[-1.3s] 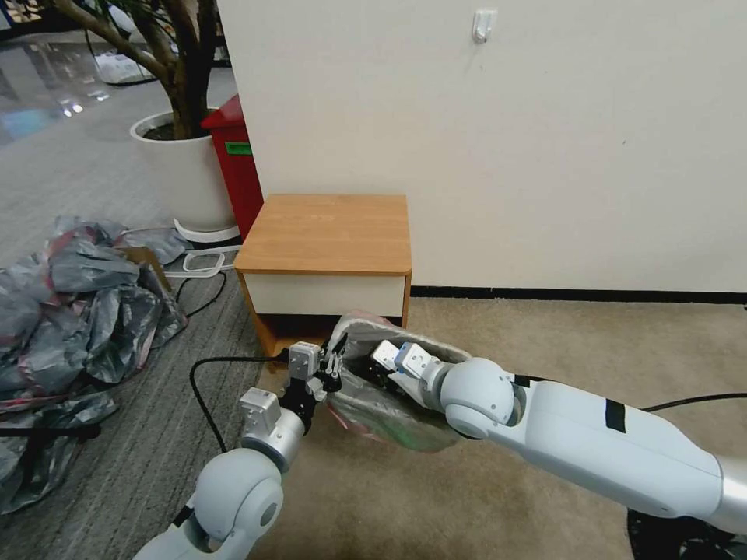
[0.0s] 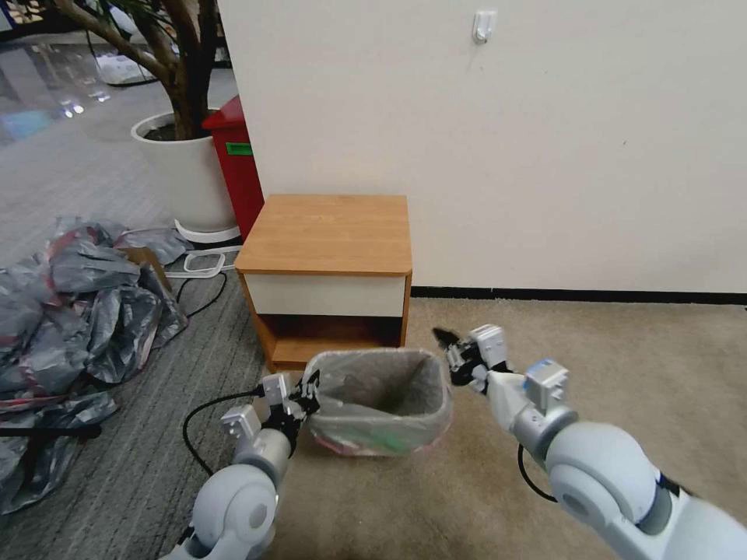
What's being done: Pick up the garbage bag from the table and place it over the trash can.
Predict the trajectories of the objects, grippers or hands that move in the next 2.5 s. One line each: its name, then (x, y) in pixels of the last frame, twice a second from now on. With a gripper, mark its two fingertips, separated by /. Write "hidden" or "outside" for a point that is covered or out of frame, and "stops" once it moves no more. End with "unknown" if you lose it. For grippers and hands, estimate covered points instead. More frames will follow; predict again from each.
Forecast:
trash can lined with gray bag: (378, 404) (379, 430) (376, 441) (372, 447) stops
robot's left gripper: (315, 373)/(318, 372) (312, 397)/(316, 396) (315, 411)/(326, 409) (291, 417)/(329, 410) (234, 381)/(290, 380) (205, 366)/(270, 368)
robot's right gripper: (442, 326)/(438, 328) (530, 330)/(494, 331) (562, 341)/(498, 337) (559, 345)/(496, 340) (562, 366)/(501, 357) (586, 396)/(522, 386)

